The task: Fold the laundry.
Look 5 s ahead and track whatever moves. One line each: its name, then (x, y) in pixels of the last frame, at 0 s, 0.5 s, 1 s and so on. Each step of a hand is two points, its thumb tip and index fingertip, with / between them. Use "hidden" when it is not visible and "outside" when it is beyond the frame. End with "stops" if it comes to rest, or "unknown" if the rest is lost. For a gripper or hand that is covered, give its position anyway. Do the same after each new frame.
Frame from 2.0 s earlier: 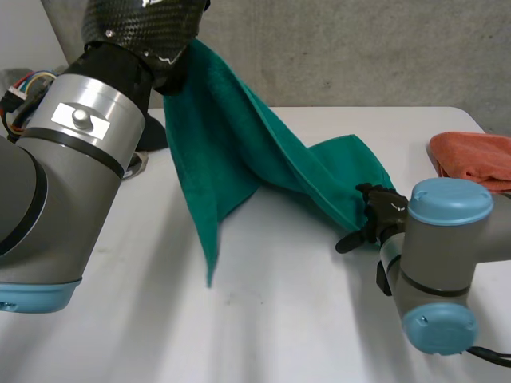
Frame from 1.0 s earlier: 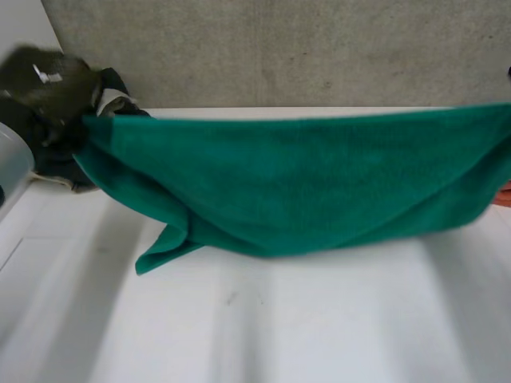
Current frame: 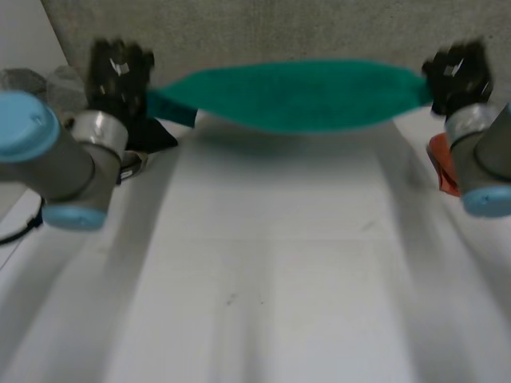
green towel: (291, 96) (298, 152) (305, 207) (312, 232) (324, 234) (336, 235) (329, 239) (306, 252) (304, 258) (287, 264) (287, 266)
left robot hand: (144, 104)/(150, 89) (156, 141)/(163, 128) (168, 179)/(175, 166) (182, 198)/(196, 165) (174, 211)/(197, 154) (154, 223)/(181, 153) (153, 216)/(180, 141) (186, 225)/(217, 145) (202, 228)/(236, 147) (225, 235)/(252, 152) (264, 268)/(280, 191)
right robot hand: (433, 97)/(426, 79) (437, 139)/(429, 122) (441, 180)/(433, 165) (455, 209)/(438, 164) (483, 224)/(469, 178) (481, 225)/(471, 203) (333, 209)/(305, 180) (309, 251)/(297, 227) (332, 265)/(320, 243) (279, 269)/(262, 225) (333, 263)/(311, 195)

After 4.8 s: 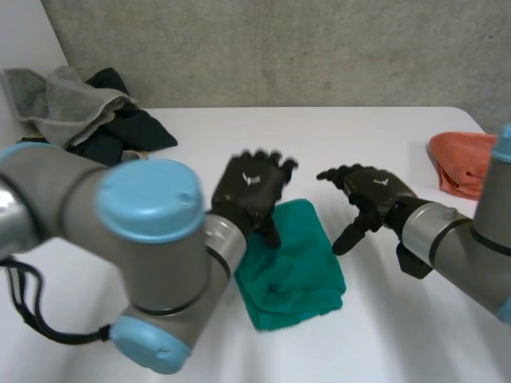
green towel: (287, 264) (287, 269) (281, 267) (277, 262) (290, 211) (391, 120) (491, 139) (489, 148) stops
gray towel: (64, 105) (64, 105) (64, 105) (64, 105) (64, 105) (64, 105) (64, 105) (64, 105) (64, 105) (66, 106) (104, 100)
left robot hand: (275, 244)/(293, 164) (249, 303)/(260, 232) (256, 231)/(285, 148) (255, 235)/(284, 155) (252, 227)/(280, 144) (265, 200)/(296, 109) (295, 207)/(336, 112) (326, 226)/(389, 123) (265, 180)/(310, 79) (77, 118)/(85, 61) (106, 88)/(116, 65)
right robot hand: (337, 251)/(319, 177) (328, 282)/(299, 221) (318, 315)/(275, 245) (311, 301)/(267, 235) (311, 223)/(292, 194) (410, 125)/(399, 100) (509, 154)/(509, 126) (509, 184)/(509, 136) outside (392, 254)/(355, 186) (402, 250)/(366, 181)

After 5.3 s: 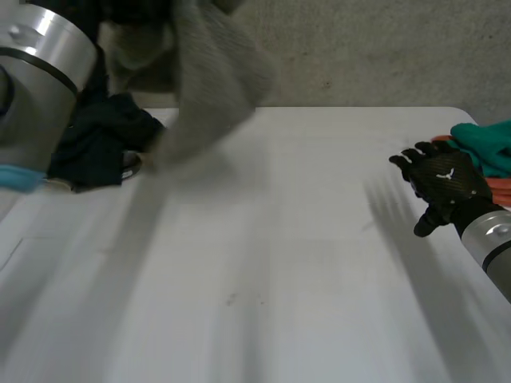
gray towel: (196, 70) (270, 243) (267, 249) (267, 250) (251, 227) (280, 172) (294, 209) (299, 234) (306, 254) (321, 256) (328, 188)
left robot hand: (166, 20)/(180, 0) (252, 196)/(262, 166) (206, 221)/(226, 128) (256, 233)/(270, 186) (263, 193)/(276, 165) (224, 158)/(234, 131) (216, 231)/(224, 203) (244, 240)/(257, 206) (256, 245)/(272, 209) (206, 236)/(218, 209) (163, 164)/(172, 149)
right robot hand: (418, 232)/(392, 160) (415, 231)/(393, 156) (365, 231)/(347, 155) (376, 257)/(356, 187) (326, 245)/(310, 199) (334, 153)/(319, 128) (329, 183)/(305, 148) (364, 231)/(332, 180) (399, 265)/(363, 206) (440, 248)/(407, 211) (476, 170)/(451, 154)

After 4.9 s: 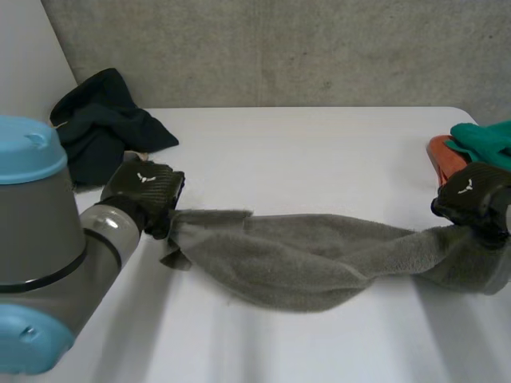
gray towel: (331, 257) (316, 35) (297, 153) (284, 214) (298, 206) (308, 197) (286, 182) (265, 167) (302, 221) (309, 85) (298, 143)
left robot hand: (168, 229)/(176, 209) (153, 26)/(165, 19) (171, 186)/(195, 140) (220, 301)/(257, 233) (199, 227)/(223, 179) (176, 151)/(188, 122) (171, 100)/(182, 71) (165, 48)/(176, 20) (152, 163)/(162, 139) (122, 49)/(130, 43) (141, 130)/(147, 115)
right robot hand: (471, 235)/(441, 215) (480, 29)/(468, 21) (428, 172)/(411, 152) (401, 249)/(380, 222) (420, 185)/(400, 161) (438, 135)/(419, 113) (441, 168)/(426, 144) (443, 202)/(432, 176) (477, 185)/(456, 162) (499, 43)/(484, 37) (436, 160)/(417, 133)

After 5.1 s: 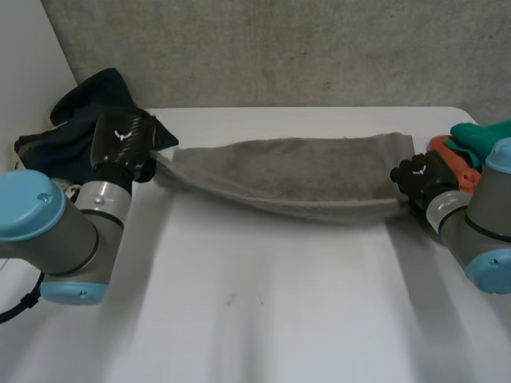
gray towel: (295, 177) (307, 193) (308, 252) (311, 227) (307, 223) (307, 221) (303, 225) (298, 230) (293, 234) (280, 236) (269, 237)
left robot hand: (149, 171)/(156, 152) (131, 191)/(139, 171) (125, 290)/(139, 264) (148, 211)/(157, 190) (172, 203)/(176, 140) (170, 230)/(179, 156) (181, 230)/(192, 154) (191, 229)/(205, 152) (202, 229)/(218, 150) (220, 215)/(232, 133) (234, 206)/(245, 121)
right robot hand: (415, 211)/(394, 176) (466, 235)/(459, 215) (497, 278)/(480, 253) (473, 191)/(456, 170) (451, 188)/(436, 128) (468, 238)/(451, 211) (440, 248)/(420, 212) (411, 259)/(389, 213) (383, 270)/(359, 214) (343, 240)/(326, 174) (310, 224)/(296, 149)

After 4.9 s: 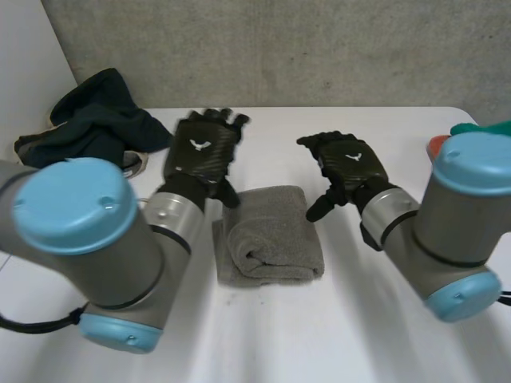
gray towel: (269, 237) (268, 238) (267, 238) (271, 225) (303, 158) (377, 140) (461, 133) (494, 131) stops
dark navy shorts: (96, 136) (96, 136) (96, 136) (96, 136) (96, 136) (96, 136) (96, 136) (96, 136) (96, 136) (100, 124) (158, 156)
left robot hand: (234, 204)/(244, 119) (237, 214)/(252, 131) (239, 222)/(259, 143) (238, 223)/(261, 144) (240, 195)/(262, 112) (274, 200)/(311, 110) (315, 213)/(371, 115) (307, 172)/(357, 60) (162, 133)/(187, 61) (84, 90)/(96, 61) (133, 81)/(143, 61)
right robot hand: (311, 217)/(299, 141) (306, 251)/(282, 180) (299, 279)/(265, 212) (293, 260)/(260, 201) (324, 163)/(304, 127) outside outside outside (394, 225)/(363, 153) (399, 227)/(369, 156) (407, 227)/(381, 155)

